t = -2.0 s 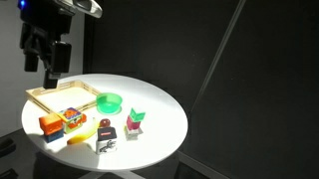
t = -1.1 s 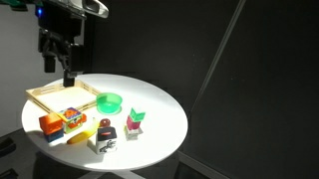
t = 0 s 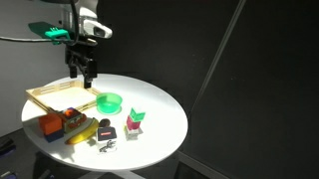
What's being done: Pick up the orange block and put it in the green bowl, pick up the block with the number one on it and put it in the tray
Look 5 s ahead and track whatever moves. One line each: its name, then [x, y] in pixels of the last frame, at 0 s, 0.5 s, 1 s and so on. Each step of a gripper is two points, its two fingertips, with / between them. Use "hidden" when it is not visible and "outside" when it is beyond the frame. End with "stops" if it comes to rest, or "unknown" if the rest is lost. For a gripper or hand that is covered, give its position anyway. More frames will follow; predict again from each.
gripper: [86, 88]/[74, 79] [79, 93]/[67, 83] [76, 97]/[64, 88] [75, 100]/[63, 90] [76, 101]/[64, 92] [69, 107]/[57, 97] [64, 113]/[51, 103] [63, 119]/[51, 109] [61, 122]/[48, 112] [60, 125]/[47, 116] [59, 124]/[52, 119]

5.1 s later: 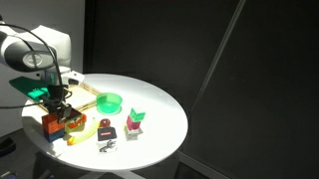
orange block: [53, 123] [56, 115] [60, 105] [67, 100] [78, 100] [89, 100] [97, 99] [103, 99] [106, 98] [108, 97] [109, 97]
gripper: [60, 123]/[52, 118] [61, 116]/[53, 111] [67, 105]/[59, 100] [74, 100]/[66, 95] [85, 100]/[78, 96] [95, 100]/[88, 96] [102, 99]/[96, 96] [109, 99]/[102, 95] [113, 98]/[106, 95] [116, 98]/[109, 96] [117, 96]/[110, 94]

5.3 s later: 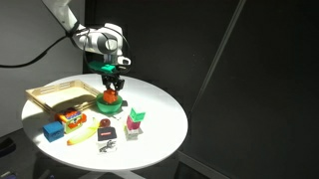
orange block: [110, 96] [111, 103] stops
gripper: [116, 95]/[109, 93] [118, 94]/[107, 90] [119, 94]/[107, 90] [119, 89]/[108, 85] [117, 87]/[105, 82] [113, 86]/[100, 80] [111, 90]/[97, 83] [111, 101]/[96, 92] [107, 114]/[96, 104] [109, 120]/[102, 109] [110, 124]/[106, 111]

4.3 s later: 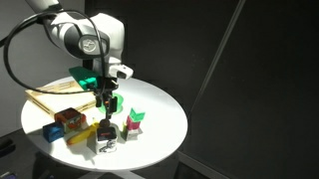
gripper: [108, 119]/[99, 108] [111, 123]/[106, 110] [108, 125]/[105, 113] [107, 126]/[104, 113] [106, 131]/[103, 118] [107, 136]/[105, 123] [107, 139]/[105, 126] [110, 140]/[107, 127] [109, 142]/[106, 129] [107, 145]/[105, 133] [106, 142]/[104, 135]

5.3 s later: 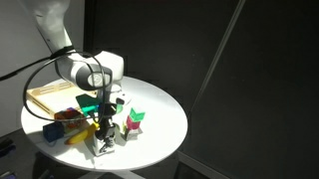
black and white number one block: [104, 142] [104, 137] [104, 131] [102, 128] [100, 125] [98, 123] [98, 122] [97, 122] [97, 116] [95, 106] [91, 97]
gripper: [105, 141]/[103, 136] [105, 135]/[103, 132] [106, 129]/[103, 126] [102, 125]/[97, 123] [100, 119]/[95, 119] [101, 118]/[96, 118] [101, 118]/[96, 118] [101, 118]/[96, 118] [100, 112]/[95, 113] [98, 102]/[94, 102] [94, 93]/[90, 94]

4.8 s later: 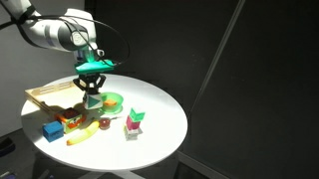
black and white number one block: [93, 100] [89, 93] [82, 90] [78, 91] [77, 93] [77, 95] [77, 93] [76, 92] [77, 94] [77, 98] [77, 99]
gripper: [95, 96]/[91, 97] [91, 90]/[87, 91] [84, 85]/[81, 87] [80, 86]/[77, 88] [78, 90]/[75, 92] [79, 93]/[76, 94] [81, 89]/[78, 90] [79, 87]/[76, 89] [82, 87]/[74, 91] [85, 85]/[71, 91] [91, 85]/[75, 89]

